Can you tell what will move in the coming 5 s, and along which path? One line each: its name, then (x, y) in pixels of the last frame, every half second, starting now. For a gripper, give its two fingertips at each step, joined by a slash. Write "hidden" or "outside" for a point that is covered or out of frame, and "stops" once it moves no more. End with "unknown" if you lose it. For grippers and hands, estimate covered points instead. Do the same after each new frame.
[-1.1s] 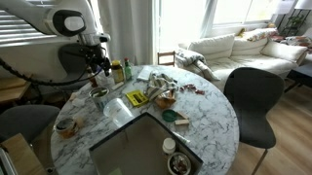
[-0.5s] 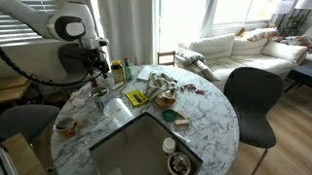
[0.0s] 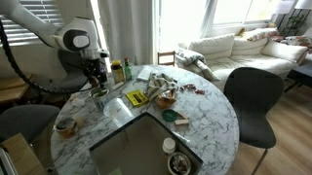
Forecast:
open tin can: (100, 98) (101, 98) (104, 97) (106, 85) (106, 62) (107, 63) (107, 66) (107, 68) stops
gripper: (103, 87)/(92, 84) (101, 91)/(96, 89) (99, 89)/(98, 89) (100, 79)/(99, 79) (99, 54)/(98, 54) (102, 55)/(101, 55) (101, 63)/(100, 63) stops

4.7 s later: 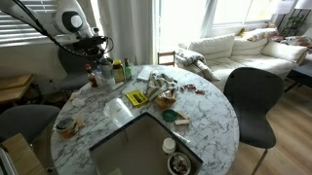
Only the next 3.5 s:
open tin can: (107, 69) (107, 69) (108, 78) stops
gripper: (100, 64)/(100, 65) (100, 65)/(100, 65) (106, 65)/(102, 66) (118, 59)/(107, 58) (120, 58)/(108, 56) (122, 61)/(109, 59) stops

